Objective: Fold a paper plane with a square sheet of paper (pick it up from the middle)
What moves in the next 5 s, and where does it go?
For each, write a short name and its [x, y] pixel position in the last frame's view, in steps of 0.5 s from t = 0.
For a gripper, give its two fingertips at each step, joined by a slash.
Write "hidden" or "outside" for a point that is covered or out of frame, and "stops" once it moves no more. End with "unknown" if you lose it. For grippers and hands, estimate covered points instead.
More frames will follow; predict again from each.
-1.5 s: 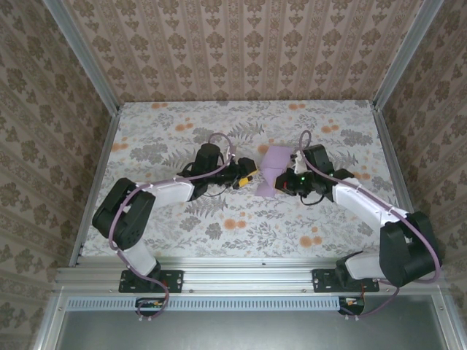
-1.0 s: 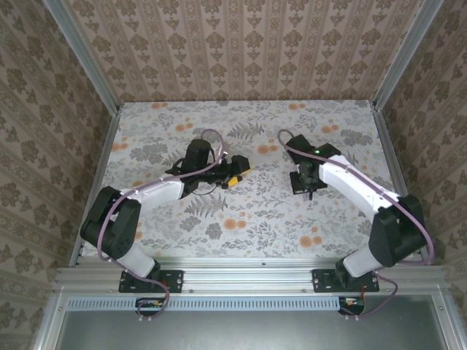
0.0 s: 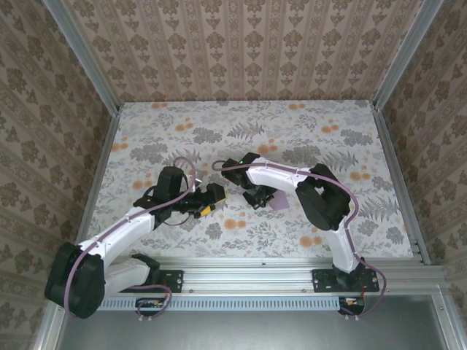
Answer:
purple paper sheet: [276, 198] [272, 196] [269, 194] [266, 192] [266, 192] [266, 192] [266, 192] [266, 192] [265, 192] [263, 192] [260, 191]
robot's left gripper: [214, 206]/[227, 196] [216, 206]/[229, 196] [244, 189]/[255, 184] [260, 194]/[267, 193] [258, 202]/[262, 202] stops
robot's right gripper: [268, 201]/[269, 200] [261, 198]/[267, 196] [273, 192]/[281, 193] [287, 195]/[294, 197] [285, 194]/[291, 197] [283, 198]/[290, 202] [282, 194]/[288, 197] [279, 196]/[285, 199] [279, 195]/[283, 197] [275, 195]/[275, 195] [267, 195]/[267, 195]

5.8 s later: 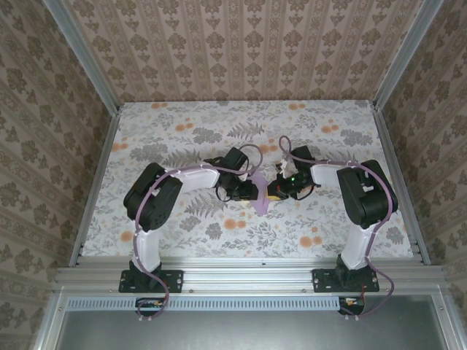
robot's left gripper: [250, 199]/[255, 199] [246, 188]/[251, 187] [245, 190]/[250, 189] [245, 190]/[250, 190] [246, 190]/[250, 190] [246, 190]/[251, 190] [246, 190]/[251, 190] [247, 190]/[251, 190] [246, 190]/[251, 190] [244, 190]/[249, 189] [240, 189]/[247, 187]
robot's right gripper: [265, 196]/[265, 196] [265, 197]/[265, 197] [261, 195]/[261, 196] [256, 194]/[257, 194] [254, 195]/[255, 195] [253, 194]/[254, 194] [255, 195]/[255, 195] [255, 195]/[255, 195] [253, 194]/[256, 195] [251, 193]/[255, 195] [249, 192]/[254, 194]

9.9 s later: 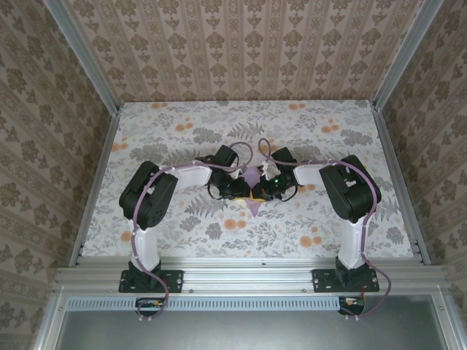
robot's right gripper: [250, 199]/[250, 199] [250, 199]/[250, 199] [251, 199]/[252, 200] [250, 207]/[250, 207] [248, 210]/[249, 210] [250, 210]/[251, 211] stops

